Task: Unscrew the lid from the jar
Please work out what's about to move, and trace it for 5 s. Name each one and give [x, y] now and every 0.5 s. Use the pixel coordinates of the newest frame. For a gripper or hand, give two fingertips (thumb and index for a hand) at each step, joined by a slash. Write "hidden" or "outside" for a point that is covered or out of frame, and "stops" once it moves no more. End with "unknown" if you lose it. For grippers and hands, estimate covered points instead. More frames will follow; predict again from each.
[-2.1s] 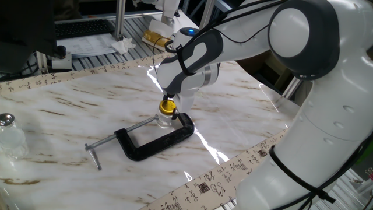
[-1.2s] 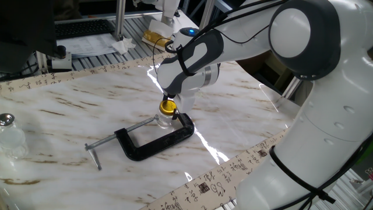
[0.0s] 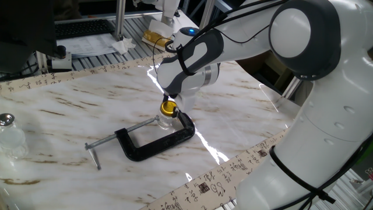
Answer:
gold jar lid: [168, 108] [169, 108] [169, 108] [169, 108] [169, 108] [169, 108] [169, 108] [168, 105] [167, 101] [165, 98] [160, 96]
robot gripper: [164, 103]/[174, 116] [163, 104]/[175, 116] [161, 104]/[177, 114] [160, 105]/[178, 112] [159, 107]/[179, 111] [159, 108]/[180, 110] [159, 109]/[179, 108] [159, 108]/[178, 105] [158, 104]/[177, 100] [155, 101]/[174, 98] [150, 98]/[170, 98]

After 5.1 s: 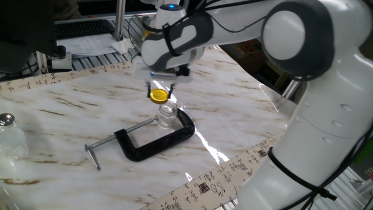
gold jar lid: [159, 96] [150, 97] [147, 98] [146, 103] [146, 111] stops
robot gripper: [149, 97]/[169, 97] [139, 98]/[160, 101] [137, 99]/[157, 101] [135, 101]/[156, 101] [133, 101]/[158, 101] [133, 100]/[159, 101] [136, 101]/[161, 101] [140, 101]/[166, 100] [144, 99]/[170, 97] stops
human hand: outside outside outside outside outside [69, 1]/[73, 6] [70, 5]/[74, 11] [70, 10]/[75, 16] [70, 13]/[75, 19] [68, 12]/[72, 17] [68, 12]/[73, 17]

